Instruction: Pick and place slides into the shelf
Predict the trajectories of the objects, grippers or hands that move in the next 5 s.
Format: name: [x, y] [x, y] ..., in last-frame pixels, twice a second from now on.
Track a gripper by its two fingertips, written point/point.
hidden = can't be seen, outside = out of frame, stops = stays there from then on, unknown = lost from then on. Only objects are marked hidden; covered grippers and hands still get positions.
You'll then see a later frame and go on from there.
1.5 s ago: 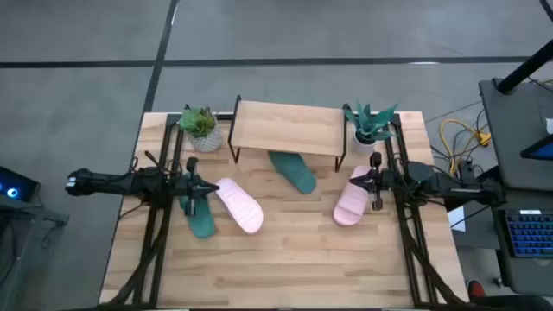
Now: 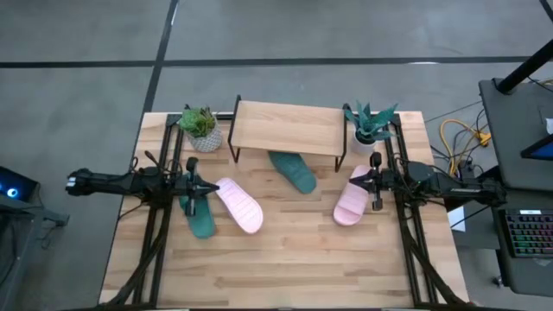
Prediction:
robot's right gripper: [349, 181]/[349, 181] [349, 181]/[349, 180] [349, 181]/[349, 180] [349, 181]/[349, 181] [349, 181]/[349, 180] [349, 181]/[349, 181] [349, 181]/[349, 181] [349, 181]/[349, 181] [349, 181]/[349, 181] [349, 180]/[349, 180] [360, 169]/[360, 169]

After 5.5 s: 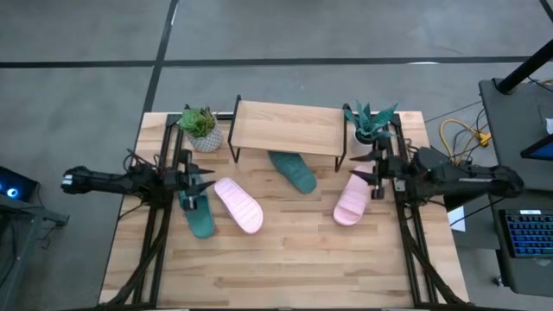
pink slide sandal: [353, 195] [353, 195] [353, 195] [353, 195] [353, 195] [353, 195] [353, 195] [353, 194] [353, 193] [345, 201] [335, 192]
robot's right gripper: [347, 170]/[347, 160] [345, 170]/[346, 159] [344, 196]/[345, 185] [339, 215]/[342, 204] [348, 218]/[351, 209] [350, 215]/[353, 207] [349, 212]/[352, 204] [352, 205]/[356, 197] [353, 201]/[353, 200] [351, 200]/[351, 200] [338, 205]/[338, 204]

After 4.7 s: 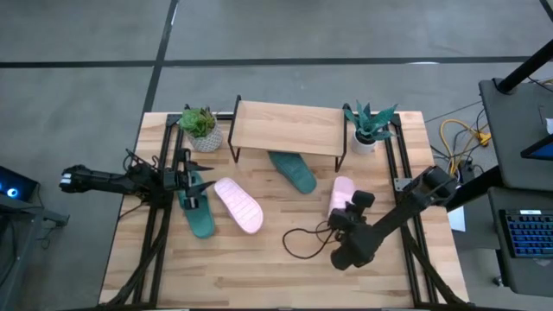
pink slide sandal: [340, 206] [331, 183] [323, 160] [316, 139] [322, 129] [326, 126] [329, 129] [329, 129] [325, 129] stops
robot's right gripper: [345, 202]/[345, 202] [330, 201]/[330, 201] [318, 169]/[319, 169] [322, 134]/[322, 133] [327, 128]/[327, 128] [327, 130]/[327, 130] [329, 135]/[329, 135] [328, 134]/[328, 134] [327, 131]/[327, 130] stops

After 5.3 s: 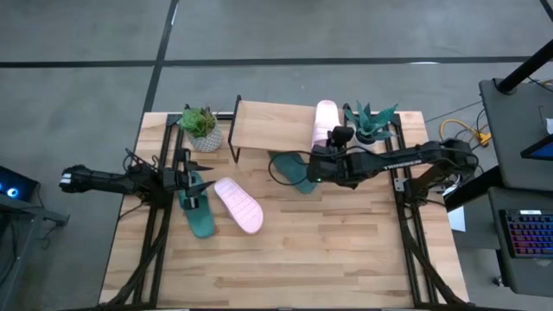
robot's left gripper: [216, 171]/[217, 182] [216, 171]/[218, 182] [216, 171]/[218, 182] [216, 171]/[218, 182] [217, 172]/[218, 182] [217, 172]/[218, 182] [217, 172]/[218, 182] [217, 172]/[218, 182] [219, 173]/[219, 184] [246, 196]/[243, 207] [246, 208]/[242, 219]
robot's right gripper: [328, 132]/[328, 132] [330, 133]/[330, 133] [326, 135]/[326, 135] [322, 138]/[324, 131] [326, 144]/[327, 135] [329, 147]/[330, 138] [329, 149]/[331, 138] [317, 167]/[320, 155] [326, 187]/[332, 176] [331, 187]/[338, 178] [329, 190]/[337, 181]

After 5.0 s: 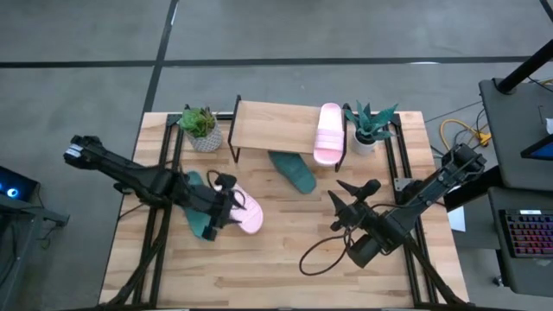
pink slide sandal: [239, 206] [239, 206] [239, 206] [239, 206] [239, 206] [240, 205] [236, 203] [244, 196] [253, 191] [259, 192] [268, 181]
robot's left gripper: [245, 210]/[242, 221] [250, 228]/[248, 235] [255, 234]/[252, 241] [253, 228]/[249, 242] [252, 221]/[247, 232] [252, 217]/[250, 225] [248, 216]/[248, 218] [250, 202]/[250, 203] [246, 193]/[247, 194] [239, 195]/[239, 197] [232, 169]/[233, 171]
robot's right gripper: [329, 190]/[337, 181] [328, 189]/[336, 180] [329, 190]/[336, 181] [329, 190]/[336, 181] [329, 189]/[336, 180] [329, 189]/[336, 180] [329, 189]/[336, 180] [330, 185]/[338, 176] [332, 180]/[341, 171] [321, 198]/[326, 186] [307, 205]/[310, 197]

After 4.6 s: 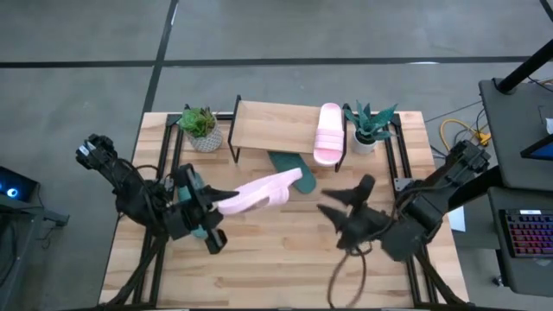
pink slide sandal: [260, 192] [269, 179] [277, 166] [285, 157] [290, 161] [294, 165] [303, 166] [329, 180] [337, 210] [326, 221] [321, 230]
robot's left gripper: [238, 192]/[239, 194] [236, 167]/[237, 169] [256, 143]/[256, 145] [263, 144]/[263, 146] [274, 151]/[274, 153] [277, 151]/[278, 156] [275, 150]/[278, 170] [265, 160]/[267, 180] [274, 207]/[274, 219] [275, 208]/[276, 220] [275, 215]/[274, 227]
robot's right gripper: [317, 205]/[321, 193] [305, 200]/[308, 193] [298, 180]/[299, 174] [298, 173]/[299, 168] [299, 171]/[298, 168] [299, 169]/[299, 169] [309, 160]/[309, 160] [328, 168]/[328, 168] [325, 192]/[325, 192] [317, 207]/[317, 207] [309, 214]/[309, 214]

